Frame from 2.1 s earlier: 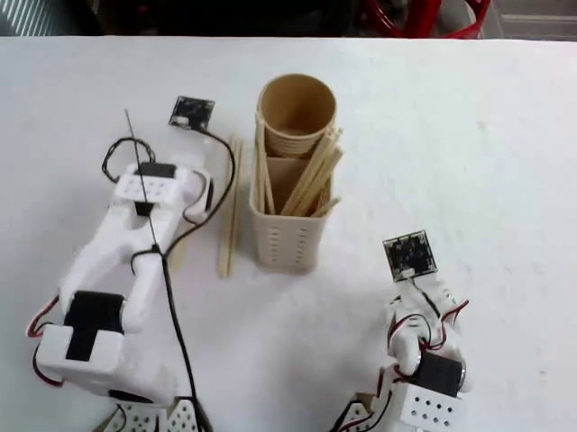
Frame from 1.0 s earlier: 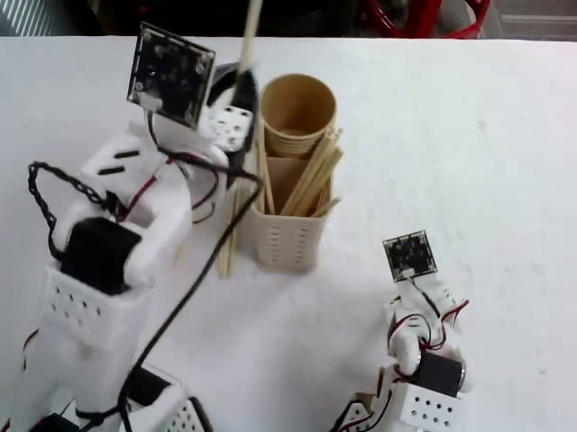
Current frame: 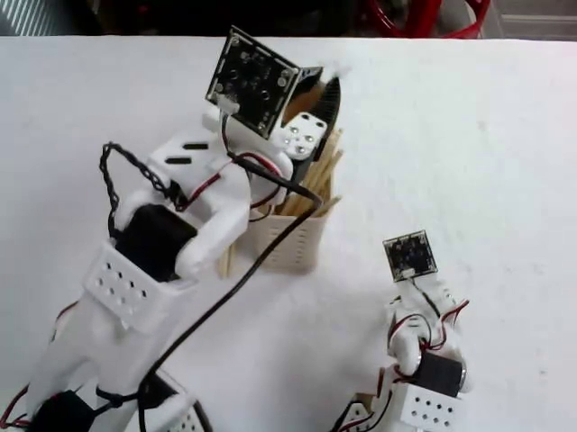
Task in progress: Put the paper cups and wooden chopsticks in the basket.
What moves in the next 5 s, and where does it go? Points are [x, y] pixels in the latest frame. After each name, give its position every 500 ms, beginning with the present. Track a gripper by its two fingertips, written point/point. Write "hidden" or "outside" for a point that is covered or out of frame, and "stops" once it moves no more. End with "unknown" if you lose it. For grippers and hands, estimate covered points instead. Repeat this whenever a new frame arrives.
wooden chopstick: [226, 203] [226, 203] [226, 203] [226, 203] [226, 203] [226, 203] [217, 203] [212, 203] stops
wooden chopstick: [230, 208] [230, 208] [230, 208] [230, 208] [230, 208] [230, 208] [220, 207] [215, 207] stops
wooden chopstick: [236, 208] [236, 208] [236, 208] [236, 208] [236, 208] [234, 208] [223, 208] stops
left gripper: [322, 68]/[337, 77] [270, 108]/[285, 114] [181, 174]/[198, 176] [200, 192]/[216, 194] [222, 197]/[237, 201] [225, 197]/[239, 201] [214, 198]/[226, 201] [204, 188]/[218, 191] [194, 193]/[208, 196] stops

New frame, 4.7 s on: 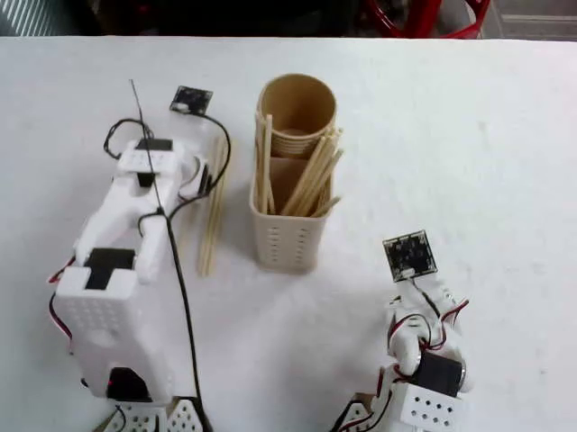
wooden chopstick: [193, 203] [193, 203] [193, 203] [197, 203] [195, 177] [254, 122] [307, 98] [321, 139] [304, 184] stops
left gripper: [189, 189]/[204, 192] [192, 194]/[206, 197] [194, 200]/[209, 203] [195, 204]/[202, 206] [192, 175]/[199, 177] [253, 117]/[261, 121] [305, 92]/[313, 98] [325, 107]/[337, 117] [279, 99]/[298, 110] [183, 145]/[203, 149] [171, 187]/[188, 190]

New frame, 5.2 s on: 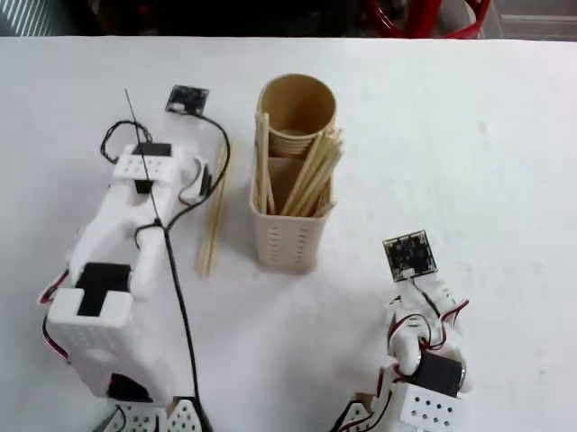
wooden chopstick: [212, 203] [212, 203] [214, 203] [211, 203] [206, 203] [206, 203] [206, 203] [206, 203] [206, 203] [206, 203] [188, 191]
left gripper: [187, 192]/[203, 195] [191, 194]/[207, 198] [209, 200]/[223, 203] [210, 202]/[221, 204] [206, 201]/[217, 204] [202, 198]/[215, 201] [194, 195]/[209, 198] [196, 198]/[210, 202] [197, 202]/[211, 205] [199, 203]/[210, 206] [186, 190]/[193, 192]

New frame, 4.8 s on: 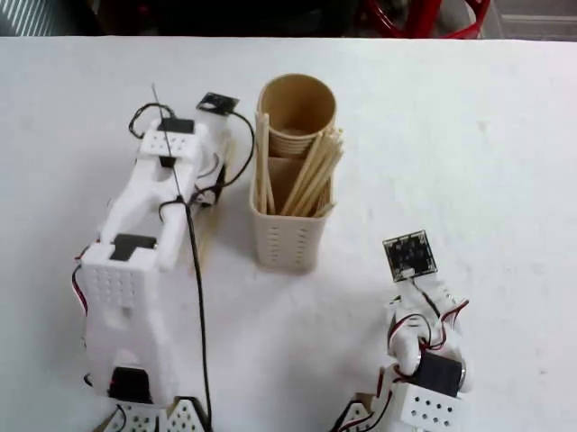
wooden chopstick: [205, 203] [164, 173] [251, 136] [323, 109] [330, 117] hidden [271, 186] stops
left gripper: [202, 203]/[209, 205] [161, 172]/[169, 173] [248, 133]/[256, 137] [319, 105]/[328, 110] [326, 111]/[338, 120] [245, 100]/[264, 109] [143, 114]/[162, 116] [186, 186]/[200, 190] [201, 201]/[213, 204] [203, 201]/[217, 205] [207, 203]/[217, 206]

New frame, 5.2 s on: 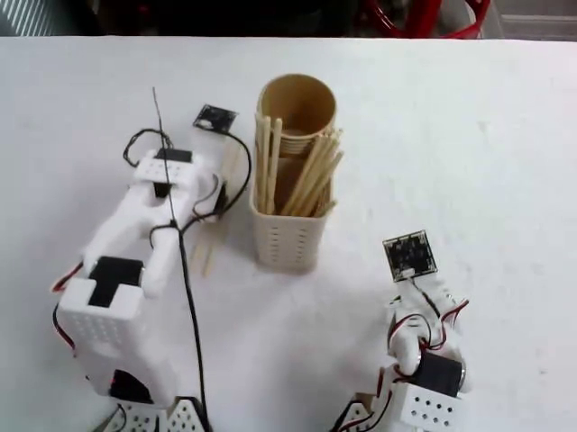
wooden chopstick: [210, 206] [192, 195] [192, 113] [288, 86] [316, 85] [317, 85] [326, 99] [304, 188] stops
left gripper: [208, 203]/[216, 206] [190, 192]/[197, 195] [188, 109]/[197, 111] [292, 73]/[300, 80] [320, 72]/[328, 80] [322, 72]/[330, 81] [322, 73]/[332, 83] [281, 74]/[294, 82] [126, 74]/[143, 75] [189, 183]/[206, 185] [216, 191]/[232, 194]

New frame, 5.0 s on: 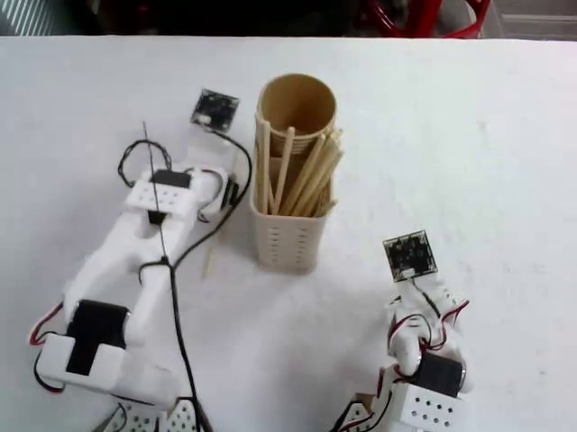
wooden chopstick: [223, 210] [223, 210] [214, 210] [200, 199] [212, 141] [276, 85] [318, 98] [299, 173] [289, 193] stops
left gripper: [216, 191]/[232, 194] [218, 203]/[232, 207] [215, 203]/[222, 207] [199, 194]/[206, 197] [209, 136]/[217, 138] [273, 73]/[284, 77] [315, 81]/[330, 89] [308, 78]/[328, 89] [191, 140]/[208, 148] [137, 203]/[152, 205] [142, 245]/[157, 247]

